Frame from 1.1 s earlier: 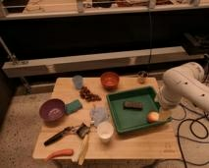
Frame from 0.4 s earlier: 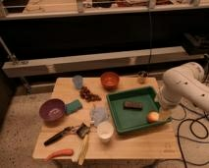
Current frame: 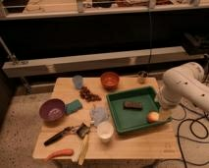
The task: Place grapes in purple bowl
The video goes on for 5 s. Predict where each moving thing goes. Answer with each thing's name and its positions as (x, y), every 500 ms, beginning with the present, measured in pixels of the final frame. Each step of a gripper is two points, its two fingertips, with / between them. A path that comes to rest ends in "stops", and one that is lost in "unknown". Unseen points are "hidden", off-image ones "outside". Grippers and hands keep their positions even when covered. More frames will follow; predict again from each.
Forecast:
robot's right gripper: (160, 120)/(155, 100) (160, 120)/(155, 100) (160, 120)/(155, 100) (159, 116)/(153, 97) (137, 99)/(129, 80) (115, 89)/(105, 72) (92, 85)/(84, 69) (91, 85)/(82, 69) (92, 87)/(85, 72) (92, 91)/(86, 76) (90, 94)/(85, 81)

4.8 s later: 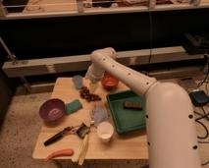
bunch of red grapes: (89, 95) (89, 95) (89, 95) (88, 95) (88, 95) (87, 95) (85, 89) (78, 75) (61, 73) (50, 91) (50, 105)
robot's right gripper: (91, 93)/(86, 79) (89, 96)/(85, 83) (89, 101)/(85, 88) (87, 102)/(84, 90) (86, 99)/(84, 94) (85, 97)/(85, 96) (85, 89)/(85, 88) (82, 75)/(81, 74) (65, 73)/(65, 72) (55, 89)/(54, 88) (54, 103)/(52, 101)

